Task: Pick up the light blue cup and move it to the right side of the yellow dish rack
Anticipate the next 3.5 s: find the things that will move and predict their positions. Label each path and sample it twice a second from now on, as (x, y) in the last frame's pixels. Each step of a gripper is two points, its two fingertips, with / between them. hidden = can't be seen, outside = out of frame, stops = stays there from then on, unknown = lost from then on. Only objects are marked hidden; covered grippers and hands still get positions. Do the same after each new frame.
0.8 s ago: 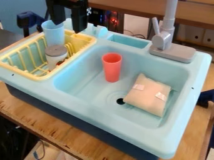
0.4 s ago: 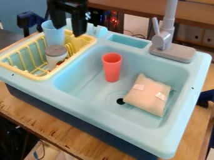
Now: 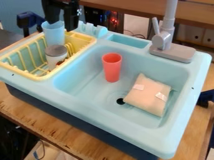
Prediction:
light blue cup: (54, 35) (54, 35) (55, 35) (55, 35) (51, 21) (52, 18) (66, 26) (72, 34)
black robot gripper: (53, 23)/(70, 31) (56, 26)/(72, 34) (57, 28)/(69, 35) (57, 31)/(64, 36) (51, 15)/(57, 20) (52, 11)/(57, 15) (66, 19)/(71, 24) (72, 29)/(78, 34)

